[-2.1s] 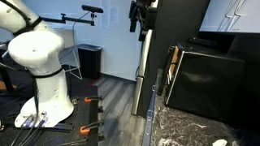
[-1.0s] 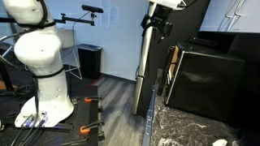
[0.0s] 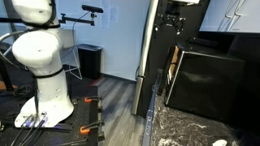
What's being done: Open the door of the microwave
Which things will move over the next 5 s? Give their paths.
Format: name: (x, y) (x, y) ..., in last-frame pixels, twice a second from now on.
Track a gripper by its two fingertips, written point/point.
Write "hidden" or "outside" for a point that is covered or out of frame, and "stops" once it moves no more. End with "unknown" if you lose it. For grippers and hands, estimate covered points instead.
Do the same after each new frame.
black microwave door: (168, 65) (168, 65) (168, 65) (166, 64) (165, 64) (165, 64) (164, 63) stops
gripper: (174, 39)/(158, 36) (175, 41)/(159, 37) (174, 48)/(159, 44) (174, 47)/(159, 44) (172, 39)/(157, 36) (175, 45)/(161, 41) (175, 49)/(162, 45) (172, 48)/(159, 43) (168, 52)/(156, 45) (165, 52)/(153, 45) (160, 51)/(154, 48)

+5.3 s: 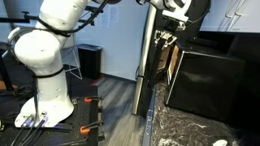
black microwave door: (162, 62) (162, 62) (162, 62) (162, 62) (162, 62) (160, 61) (158, 60) (155, 59) (154, 59) stops
gripper: (162, 51)/(156, 48) (164, 51)/(158, 49) (164, 51)/(158, 49) (164, 51)/(158, 49) (164, 51)/(158, 50) (159, 50)/(154, 49) (152, 48)/(147, 48) (153, 49)/(146, 48) (157, 47)/(147, 47) (157, 44)/(146, 45) (154, 40)/(143, 40)

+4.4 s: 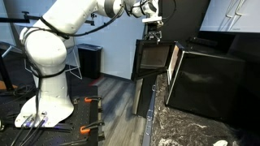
black microwave door: (154, 58) (153, 58) (153, 58) (153, 58) (153, 58) (152, 58) (151, 57) (149, 55) stops
gripper: (157, 45)/(146, 46) (155, 41)/(143, 41) (154, 36)/(142, 37) (152, 32)/(143, 34) (152, 35)/(149, 36) (154, 45)/(154, 45) (156, 53)/(156, 53) (151, 55)/(151, 55) (148, 54)/(148, 54) (149, 54)/(149, 54) (151, 54)/(151, 54)

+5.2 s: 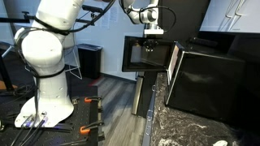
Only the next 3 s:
gripper: (150, 54)/(150, 54) (150, 55)/(150, 55) (145, 54)/(144, 54) (137, 52)/(137, 52) (132, 55)/(132, 55) (125, 54)/(125, 54) (120, 53)/(120, 53)

